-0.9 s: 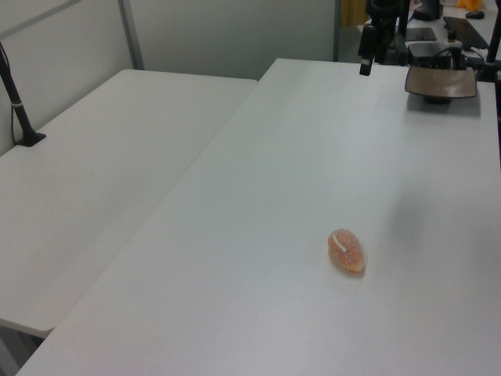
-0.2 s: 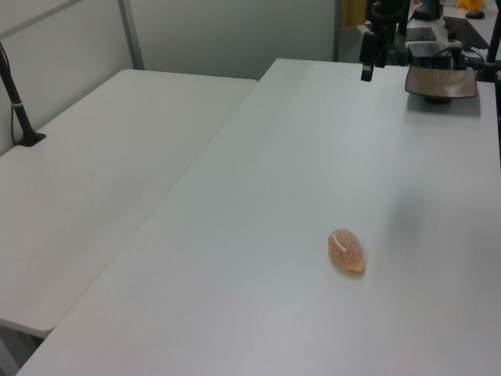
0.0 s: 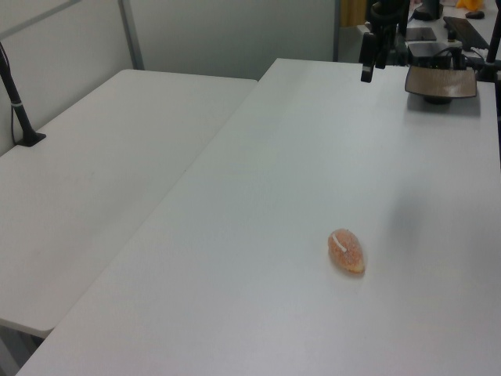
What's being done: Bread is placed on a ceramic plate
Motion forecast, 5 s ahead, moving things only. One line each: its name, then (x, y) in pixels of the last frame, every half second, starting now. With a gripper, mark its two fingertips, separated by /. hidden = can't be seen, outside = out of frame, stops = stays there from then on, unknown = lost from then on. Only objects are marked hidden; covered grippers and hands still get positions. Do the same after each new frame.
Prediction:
orange bread roll: (346, 251) (346, 251) (346, 251) (346, 251) (346, 251) (346, 251) (347, 251) (341, 228) (342, 181) (356, 127) (385, 92)
gripper: (379, 69)/(366, 82) (372, 89)/(347, 97) (366, 130)/(335, 138) (360, 170)/(324, 177) (364, 203)/(330, 214) (359, 231)/(327, 245) (350, 243)/(334, 251) (343, 234)/(331, 239) (339, 177)/(327, 181) (355, 125)/(345, 129) (381, 91)/(373, 97)

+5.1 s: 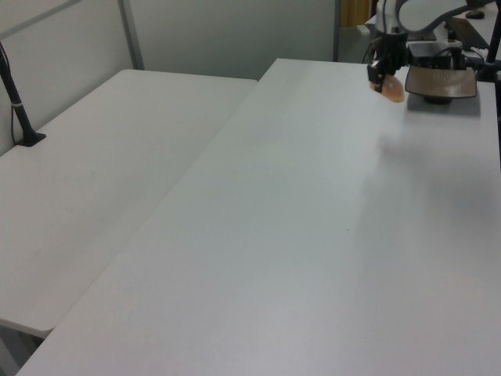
orange bread roll: (388, 88) (429, 64) (462, 54) (466, 63) (446, 84) (439, 85) stops
gripper: (385, 87)/(378, 93) (427, 62)/(421, 65) (459, 53)/(455, 58) (463, 61)/(458, 67) (469, 58)/(458, 69) (465, 58)/(454, 68) (447, 49)/(434, 53) (426, 33)/(411, 36) (411, 29)/(397, 35) (388, 54)/(375, 64) (381, 72)/(370, 85)

